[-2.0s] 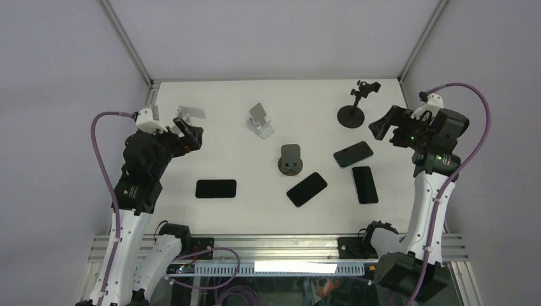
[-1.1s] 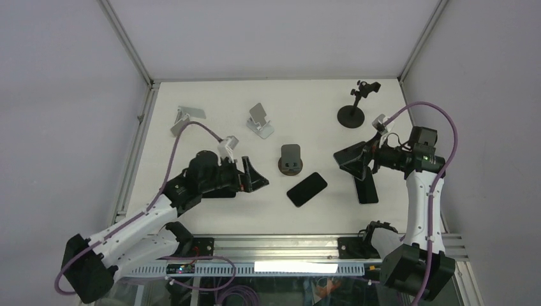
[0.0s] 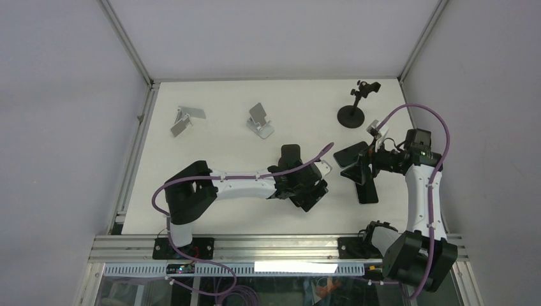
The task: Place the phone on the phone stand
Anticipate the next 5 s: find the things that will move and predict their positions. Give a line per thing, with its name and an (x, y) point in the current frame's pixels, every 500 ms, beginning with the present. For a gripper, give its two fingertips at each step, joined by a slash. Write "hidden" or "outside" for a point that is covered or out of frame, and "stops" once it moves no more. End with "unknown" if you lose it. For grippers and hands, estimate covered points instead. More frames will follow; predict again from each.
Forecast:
black smartphone: (309, 192) (308, 193) (308, 192) (304, 194) (303, 194) (303, 193) (306, 193) (307, 192) (308, 190) (313, 184) (322, 173)
robot's right gripper: (341, 172)/(353, 158) (341, 172)/(352, 159) (341, 172)/(352, 159) (337, 176)/(347, 162) (329, 174)/(335, 168) (325, 170)/(333, 165) (320, 167)/(327, 173) (320, 174)/(326, 180) (320, 177)/(321, 179) (323, 175)/(323, 175) (334, 162)/(334, 162)

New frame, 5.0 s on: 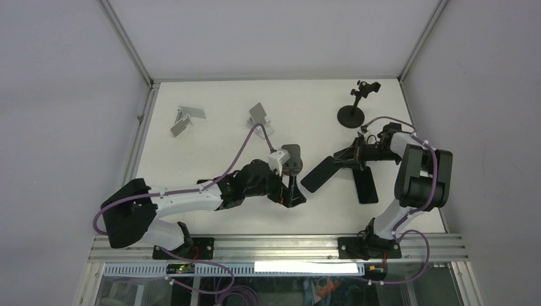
black smartphone: (321, 174) (330, 161) (332, 147) (332, 143) (330, 145) (322, 151) (316, 169) (311, 190) (313, 191) (316, 184) (321, 170)
robot's left gripper: (289, 191)/(306, 200) (280, 184)/(294, 189) (287, 177)/(294, 177) (310, 166)/(315, 163) (323, 158)/(324, 157) (314, 160)/(314, 159) (296, 182)/(297, 182) (294, 191)/(294, 192) (295, 192)/(296, 192) (276, 175)/(284, 193) (286, 181)/(293, 197)
robot's right gripper: (333, 162)/(333, 162) (346, 149)/(346, 149) (349, 137)/(349, 137) (350, 133)/(350, 133) (350, 133)/(350, 133) (347, 137)/(348, 141) (328, 168)/(333, 155) (312, 192)/(311, 177) (309, 190)/(309, 190) (313, 181)/(313, 181) (320, 164)/(320, 163)

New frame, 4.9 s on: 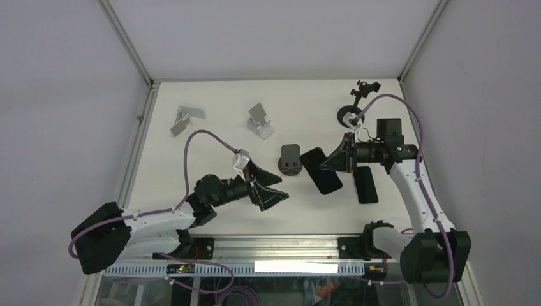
black smartphone: (321, 171) (321, 167) (320, 164) (320, 165) (310, 172) (311, 178) (311, 182) (292, 145) (291, 143) (291, 144) (292, 151)
robot's left gripper: (282, 178)/(288, 194) (303, 186)/(311, 200) (318, 181)/(325, 192) (324, 182)/(324, 182) (309, 191)/(310, 192) (305, 201)/(305, 202) (290, 176)/(296, 189) (252, 146)/(268, 169) (240, 151)/(256, 173) stops
robot's right gripper: (319, 165)/(319, 165) (320, 158)/(320, 158) (320, 157)/(320, 157) (320, 159)/(320, 159) (319, 170)/(320, 161) (314, 178)/(314, 176) (314, 175)/(314, 174) (294, 138)/(294, 136) (292, 136)/(292, 135) (292, 137)/(292, 136) (293, 145)/(293, 144)

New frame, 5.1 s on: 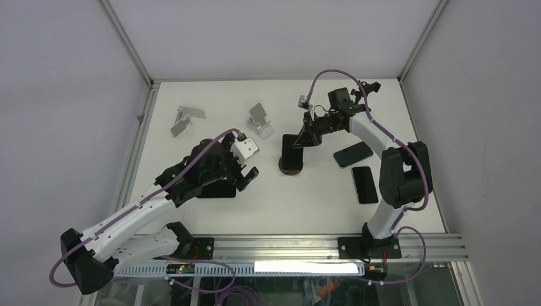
robot's right gripper: (293, 145)/(293, 144) (293, 148)/(293, 143) (294, 148)/(297, 140) (298, 144)/(303, 135) (306, 146)/(311, 135) (304, 155)/(308, 144) (302, 156)/(305, 149) (296, 158)/(300, 153) (295, 160)/(297, 157) stops

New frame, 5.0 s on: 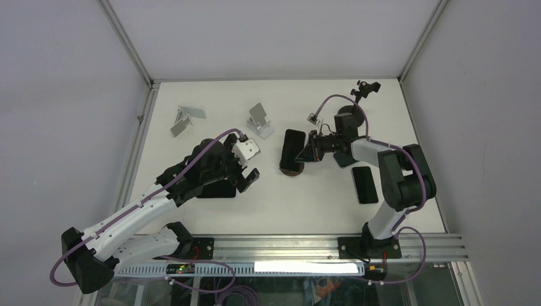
black smartphone: (292, 150) (292, 128) (294, 105) (295, 99) stops
grey phone stand with round wooden base: (292, 161) (293, 138) (293, 116) (293, 110) stops
robot's left gripper: (244, 154)/(258, 176) (244, 154)/(259, 177) (245, 155)/(259, 178) (245, 156)/(259, 178) (245, 156)/(259, 178) (245, 155)/(259, 178) (244, 153)/(258, 176) (242, 152)/(257, 175) (240, 151)/(256, 174) (238, 150)/(256, 170) (243, 132)/(263, 133)
robot's right gripper: (294, 159)/(295, 158) (293, 140)/(294, 139) (296, 109)/(296, 109) (295, 108)/(296, 108) (296, 107)/(298, 106) (296, 119)/(303, 116) (300, 135)/(310, 128) (315, 149)/(326, 133) (336, 164)/(350, 147) (336, 164)/(350, 149) (332, 172)/(343, 156)

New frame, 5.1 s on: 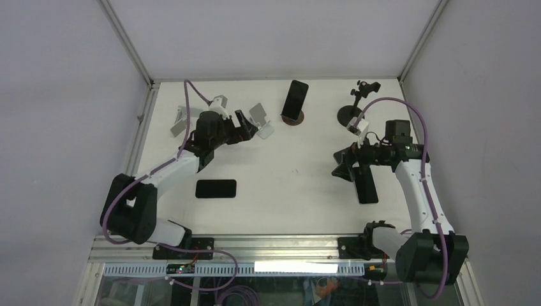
silver folding phone stand: (260, 121) (260, 121) (260, 124) (260, 132) (270, 157) (276, 166) stops
robot's left gripper: (240, 132)/(257, 128) (246, 129)/(256, 124) (257, 113)/(258, 113) (258, 125)/(259, 125) (268, 149)/(269, 149) (276, 159)/(278, 161) (260, 152)/(271, 157) (234, 144)/(255, 149) (222, 142)/(245, 150) (216, 146)/(239, 154) (214, 145)/(237, 153)
robot's right gripper: (332, 172)/(344, 157) (332, 173)/(344, 158) (333, 173)/(344, 159) (333, 173)/(345, 159) (333, 172)/(345, 158) (333, 172)/(345, 158) (335, 171)/(347, 158) (346, 175)/(362, 163) (352, 181)/(371, 172) stops

